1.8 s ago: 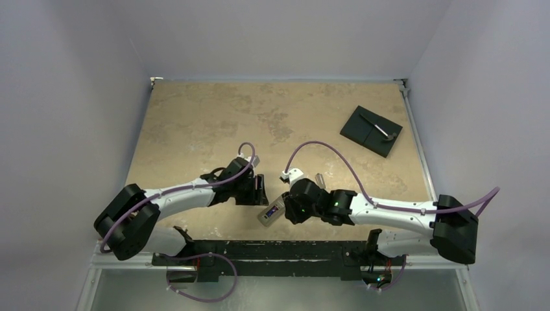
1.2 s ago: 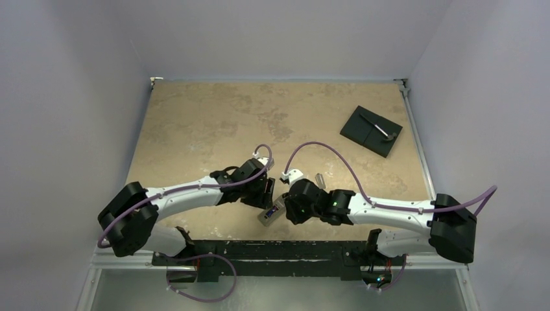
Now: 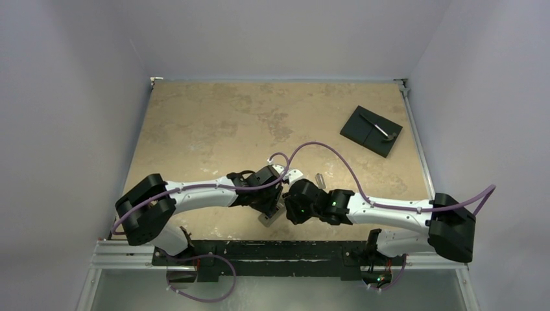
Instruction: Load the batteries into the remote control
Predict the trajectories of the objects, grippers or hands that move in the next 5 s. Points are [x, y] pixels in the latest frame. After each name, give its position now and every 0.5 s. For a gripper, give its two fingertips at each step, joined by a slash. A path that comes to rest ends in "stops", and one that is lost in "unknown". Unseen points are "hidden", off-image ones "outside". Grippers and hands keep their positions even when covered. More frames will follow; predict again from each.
robot's left gripper: [268, 209]/[275, 212] [270, 210]/[275, 213] [270, 210]/[275, 213] [268, 208]/[276, 213] [264, 199]/[275, 205] [259, 198]/[269, 205] [257, 199]/[268, 206] [256, 199]/[268, 207] [257, 200]/[269, 208] stops
robot's right gripper: [287, 216]/[290, 214] [288, 217]/[291, 215] [289, 214]/[299, 208] [306, 200]/[324, 199] [328, 191]/[344, 196] [349, 192]/[364, 201] [357, 195]/[370, 204] stops

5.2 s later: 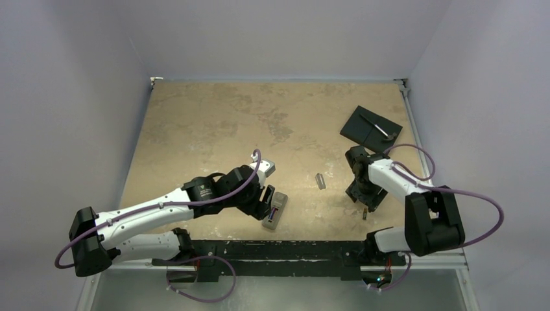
small black and copper battery: [364, 214] [364, 214] [364, 214] [364, 214] [364, 214] [364, 212] [363, 209] [361, 205] [356, 201] stops
robot's right gripper: [356, 200]/[370, 210] [358, 200]/[367, 207] [363, 199]/[365, 201] [353, 188]/[373, 205] [348, 197]/[367, 214] [347, 197]/[365, 215] [342, 195]/[360, 212] [342, 188]/[361, 204] [347, 191]/[366, 204] [346, 191]/[361, 201] [345, 192]/[358, 200]

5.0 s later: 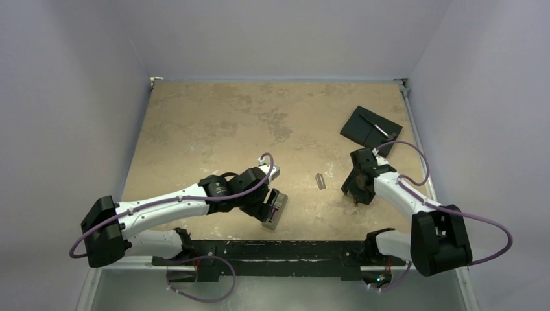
small black and copper battery: [355, 201] [350, 201] [344, 201] [338, 200] [331, 195] [324, 189] [318, 188] [316, 188] [316, 189] [314, 191] [306, 193]
robot's left gripper: [257, 206]/[271, 215] [256, 207]/[271, 216] [256, 207]/[270, 216] [253, 206]/[268, 215] [253, 208]/[269, 214] [262, 218]/[278, 221] [273, 229]/[291, 231] [286, 234]/[302, 236] [281, 228]/[296, 229] [270, 214]/[285, 214] [265, 211]/[280, 212]
robot's right gripper: [345, 192]/[358, 200] [341, 195]/[352, 201] [344, 198]/[345, 199] [339, 198]/[339, 198] [327, 195]/[327, 195] [322, 186]/[322, 186] [316, 185]/[316, 185] [316, 184]/[316, 184] [316, 184]/[316, 184] [314, 187]/[314, 187] [305, 189]/[305, 189]

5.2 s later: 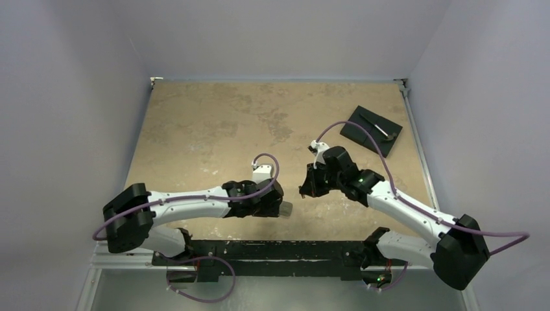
small black and copper battery: [303, 193] [289, 190] [277, 195] [270, 200] [269, 202] [268, 202] hidden [268, 202] stops
robot's left gripper: [262, 209]/[278, 210] [249, 195]/[266, 197] [227, 176]/[246, 176] [214, 168]/[233, 167] [210, 166]/[230, 165] [209, 166]/[229, 164] [208, 165]/[228, 163] [208, 165]/[228, 163] [219, 169]/[237, 168] [236, 183]/[253, 182] [247, 194]/[262, 191]
robot's right gripper: [301, 190]/[301, 190] [285, 187]/[285, 187] [272, 191]/[272, 191] [267, 201]/[267, 201] [269, 203]/[269, 202] [268, 206]/[269, 203] [268, 208]/[270, 202] [266, 197]/[269, 191] [285, 194]/[289, 189] [292, 194]/[293, 193] [288, 196]/[289, 196]

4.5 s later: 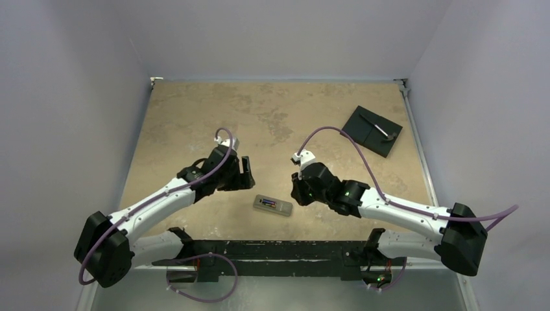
robot's left gripper: [238, 184]/[254, 182] [248, 194]/[263, 191] [256, 197]/[270, 194] [262, 204]/[276, 203] [259, 207]/[273, 205] [257, 207]/[270, 205] [260, 207]/[268, 206] stops
robot's right gripper: [291, 194]/[293, 193] [288, 196]/[289, 196] [283, 203]/[284, 202] [277, 205]/[282, 204] [278, 206]/[282, 205] [280, 209]/[283, 208] [280, 209]/[283, 208] [279, 208]/[283, 208] stops

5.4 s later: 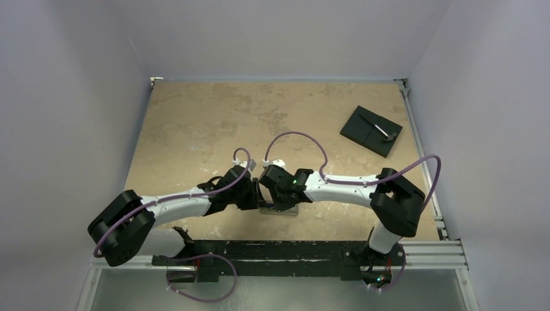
robot's left gripper: [263, 206]/[267, 206] [263, 206]/[265, 206] [262, 205]/[264, 205] [260, 201]/[265, 202] [253, 192]/[266, 192] [250, 187]/[266, 187] [263, 179]/[277, 181] [275, 186]/[278, 186] [275, 190]/[275, 190] [270, 197]/[270, 197] [266, 202]/[266, 202]
robot's right gripper: [279, 209]/[279, 209] [277, 208]/[277, 208] [276, 208]/[279, 207] [276, 201]/[284, 198] [291, 192]/[307, 186] [302, 181]/[322, 177] [308, 193]/[311, 192] [304, 215]/[304, 215] [296, 224]/[296, 224] [294, 218]/[294, 218] [288, 209]/[288, 209]

